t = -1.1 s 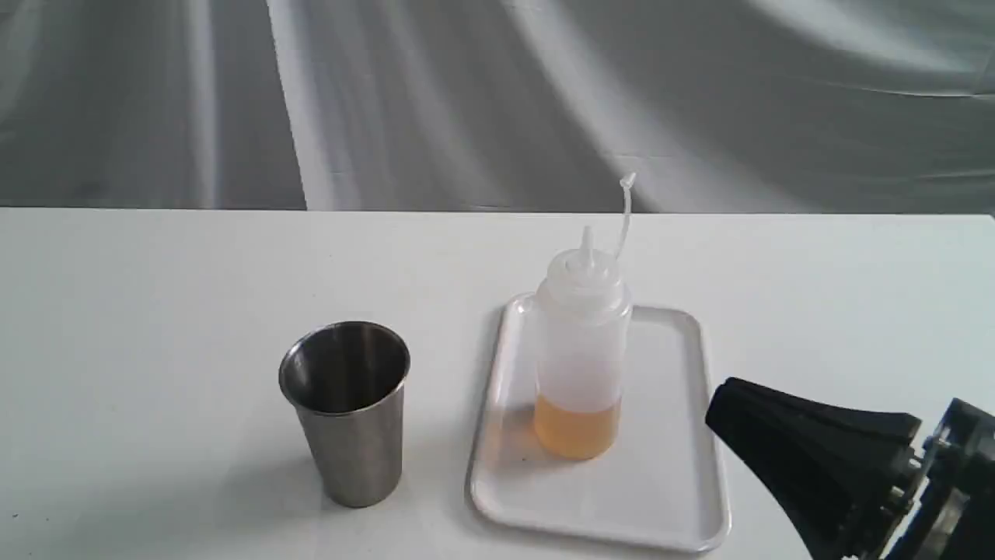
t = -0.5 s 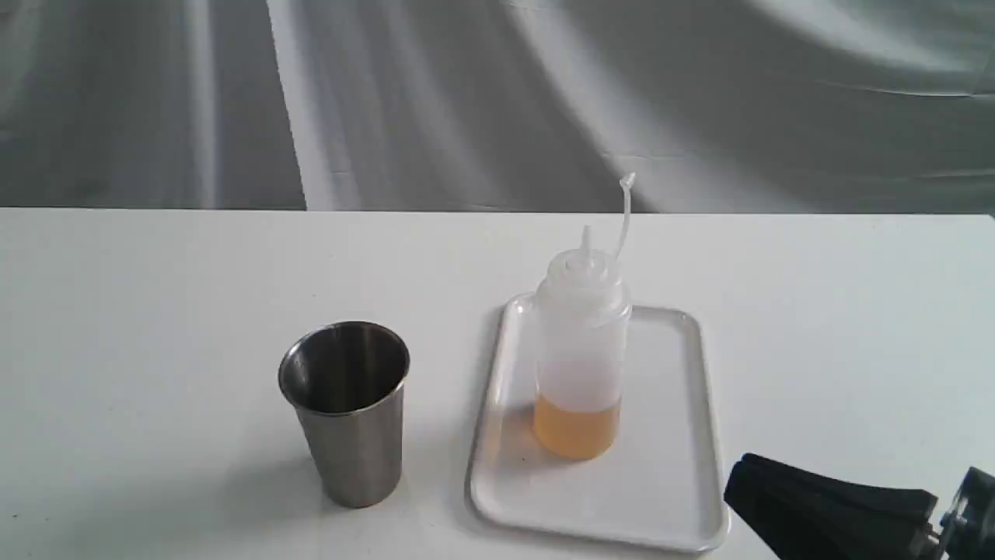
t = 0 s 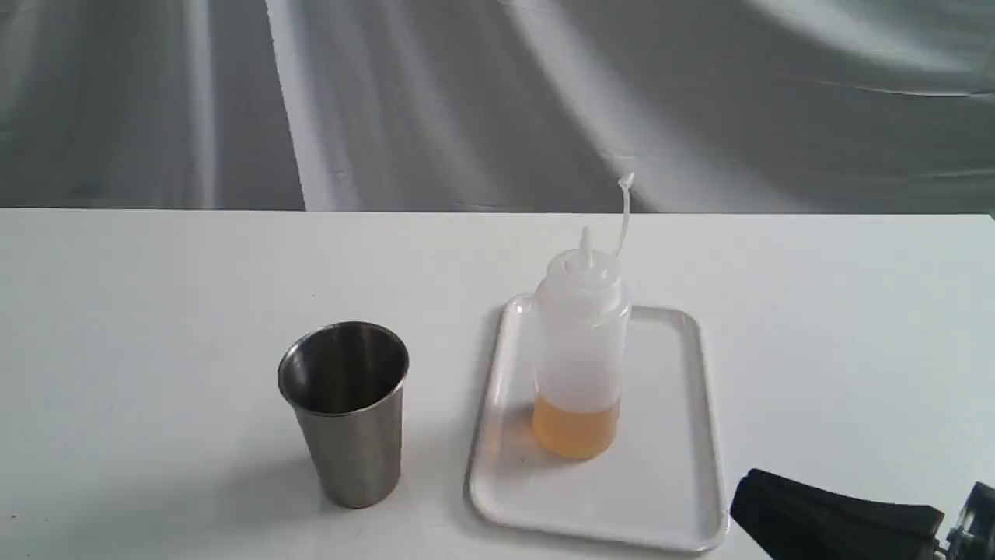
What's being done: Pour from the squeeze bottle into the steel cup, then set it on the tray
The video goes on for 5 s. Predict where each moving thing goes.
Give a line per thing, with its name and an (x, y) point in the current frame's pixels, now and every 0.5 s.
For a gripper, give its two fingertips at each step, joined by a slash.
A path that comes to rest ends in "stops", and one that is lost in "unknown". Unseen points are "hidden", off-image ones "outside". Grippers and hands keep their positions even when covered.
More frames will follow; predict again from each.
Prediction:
robot's right gripper: (744, 486)/(744, 486) (827, 432)/(827, 432) (923, 442)/(923, 442) outside outside outside outside outside stops

